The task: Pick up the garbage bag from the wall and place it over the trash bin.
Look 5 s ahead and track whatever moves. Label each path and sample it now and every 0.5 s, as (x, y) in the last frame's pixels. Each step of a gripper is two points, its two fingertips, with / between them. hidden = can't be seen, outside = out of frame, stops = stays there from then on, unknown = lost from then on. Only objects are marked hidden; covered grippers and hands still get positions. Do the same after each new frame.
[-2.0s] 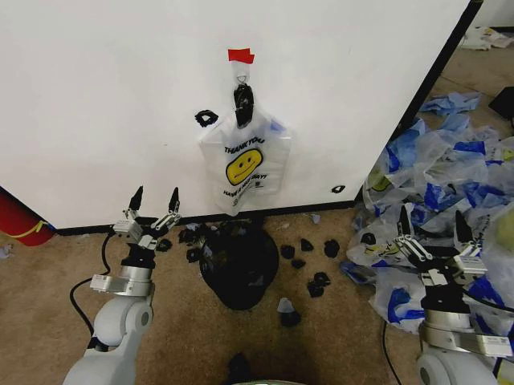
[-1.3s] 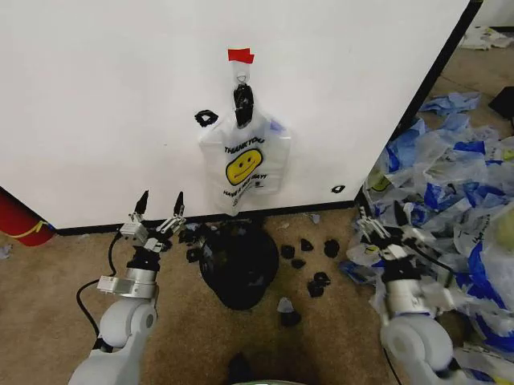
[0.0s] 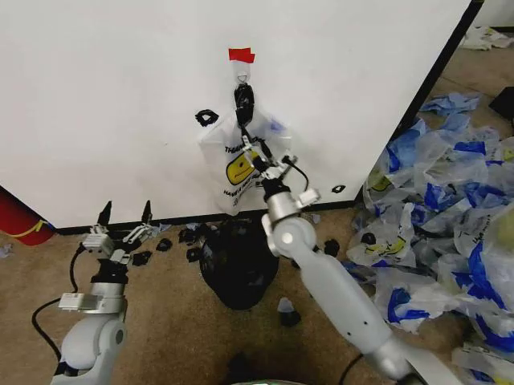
robot's left gripper: (111, 202)/(147, 201) (97, 205)/(135, 203) (95, 206)/(133, 203) (101, 208)/(138, 205) (102, 209)/(140, 207) (104, 211)/(141, 209) (107, 212)/(144, 210) (106, 214)/(143, 211) (106, 214)/(144, 212) (108, 216)/(145, 213) (112, 213)/(148, 210)
robot's right gripper: (262, 138)/(246, 126) (249, 134)/(233, 121) (245, 124)/(231, 111) (247, 120)/(232, 106) (243, 116)/(229, 102) (242, 117)/(229, 106) (245, 114)/(237, 107) (242, 114)/(238, 110) (242, 114)/(241, 112) (244, 114)/(244, 114) (253, 128)/(253, 128)

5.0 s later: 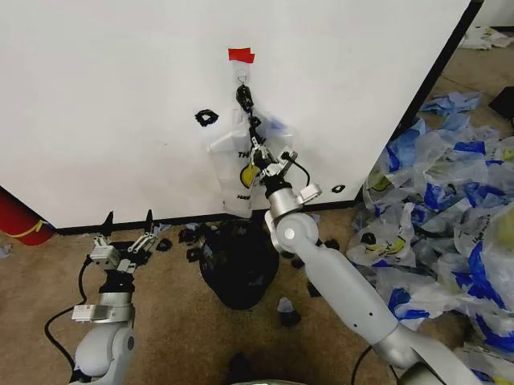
smiley plastic bag with blue handles: (249, 160) (245, 161) (247, 163) (251, 164) (250, 169) (253, 174) (260, 183) (267, 192) (270, 196) (274, 199) (276, 202)
robot's left gripper: (112, 213)/(148, 210) (114, 213)/(149, 210) (113, 210)/(148, 208) (116, 208)/(151, 206) (117, 207)/(152, 205) (118, 206)/(153, 204) (121, 205)/(156, 204) stops
robot's right gripper: (253, 128)/(253, 128) (246, 142)/(246, 142) (249, 160)/(249, 160) (260, 183)/(260, 183) (267, 200)/(267, 200) (275, 212)/(275, 212) (287, 225)/(287, 225) (288, 233)/(288, 233) (290, 242)/(289, 242) (293, 251)/(293, 252) (299, 264)/(299, 264)

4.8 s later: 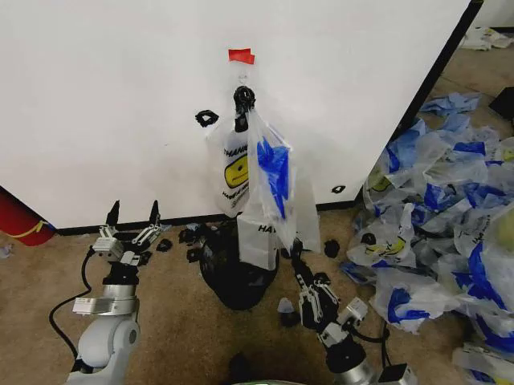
smiley plastic bag with blue handles: (276, 202) (276, 202) (276, 202) (275, 199) (273, 195) (268, 192) (265, 191) (264, 191) (267, 191) (271, 192) (275, 191)
robot's left gripper: (118, 202)/(154, 201) (122, 201)/(158, 201) (123, 203)/(159, 203) (127, 204)/(162, 203) (153, 197)/(187, 198) (196, 195)/(227, 198) (219, 197)/(246, 199) (234, 183)/(259, 182) (239, 189)/(263, 187) (242, 194)/(266, 192) (245, 194)/(265, 192)
robot's right gripper: (297, 257)/(297, 257) (302, 277)/(302, 277) (304, 284)/(304, 284) (306, 284)/(306, 284) (301, 257)/(301, 257) (289, 244)/(289, 244) (282, 249)/(282, 249) (275, 256)/(275, 256) (279, 255)/(279, 255) stops

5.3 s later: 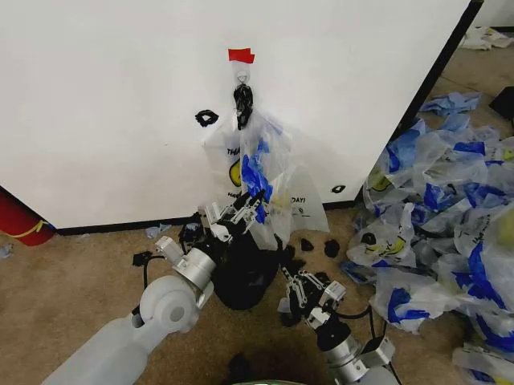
smiley plastic bag with blue handles: (276, 191) (274, 191) (269, 191) (257, 189) (249, 189) (243, 188) (245, 187) stops
robot's left gripper: (250, 193)/(262, 192) (254, 194)/(258, 193) (249, 192)/(252, 192) (238, 186)/(240, 186) (223, 175)/(225, 174) (218, 173)/(220, 173) (223, 177)/(225, 177) (226, 178)/(228, 177) (229, 177)/(231, 177) (226, 178)/(228, 178) (224, 178)/(226, 178)
robot's right gripper: (281, 253)/(281, 254) (280, 253)/(280, 253) (281, 253)/(281, 253) (282, 253)/(282, 253) (288, 251)/(288, 251) (291, 250)/(290, 250) (314, 232)/(307, 235) (335, 211)/(309, 229) (321, 178)/(295, 201) (282, 178)/(263, 200) (269, 175)/(253, 194)

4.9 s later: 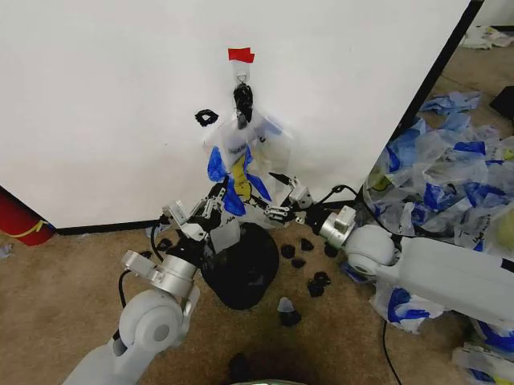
smiley plastic bag with blue handles: (243, 184) (242, 184) (242, 184) (245, 183) (247, 182) (266, 179) (273, 182) (262, 184) (244, 194) (232, 202) (231, 208)
robot's left gripper: (225, 179)/(226, 178) (222, 178)/(224, 178) (221, 179)/(223, 179) (221, 181)/(222, 181) (221, 181)/(223, 180) (219, 182)/(221, 181) (219, 186)/(220, 186) (200, 181)/(200, 181) (193, 184)/(193, 184) (187, 181)/(187, 181) (187, 190)/(188, 190)
robot's right gripper: (272, 174)/(255, 194) (259, 173)/(244, 191) (252, 182)/(243, 193) (250, 186)/(250, 186) (271, 168)/(271, 168) (323, 157)/(323, 157) (347, 169)/(347, 169) (339, 171)/(338, 171) (293, 182)/(293, 182) (268, 179)/(268, 179) (251, 190)/(250, 191)

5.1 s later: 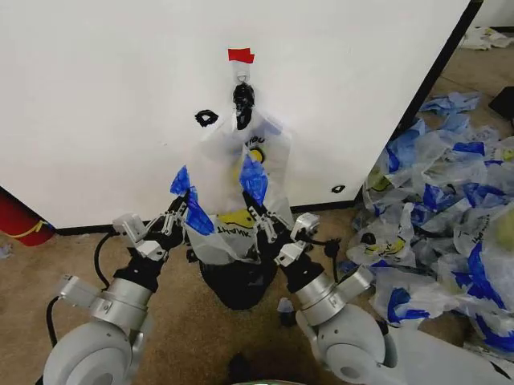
smiley plastic bag with blue handles: (231, 209) (227, 217) (227, 222) (232, 225) (237, 228) (244, 231) (246, 237) (238, 241) (235, 241) (245, 245) (248, 249)
robot's left gripper: (187, 191)/(187, 191) (184, 197)/(184, 197) (184, 199)/(184, 199) (186, 202)/(186, 202) (197, 213)/(197, 213) (215, 211)/(215, 211) (214, 218)/(214, 218) (206, 220)/(206, 220) (206, 224)/(206, 224) (210, 234)/(211, 234) (205, 241)/(205, 241)
robot's right gripper: (249, 192)/(249, 192) (231, 199)/(230, 199) (204, 206)/(204, 206) (209, 213)/(209, 213) (255, 221)/(255, 221) (280, 216)/(280, 216) (285, 220)/(285, 220) (266, 230)/(266, 230) (251, 241)/(250, 241) (284, 236)/(284, 236) (304, 242)/(304, 242)

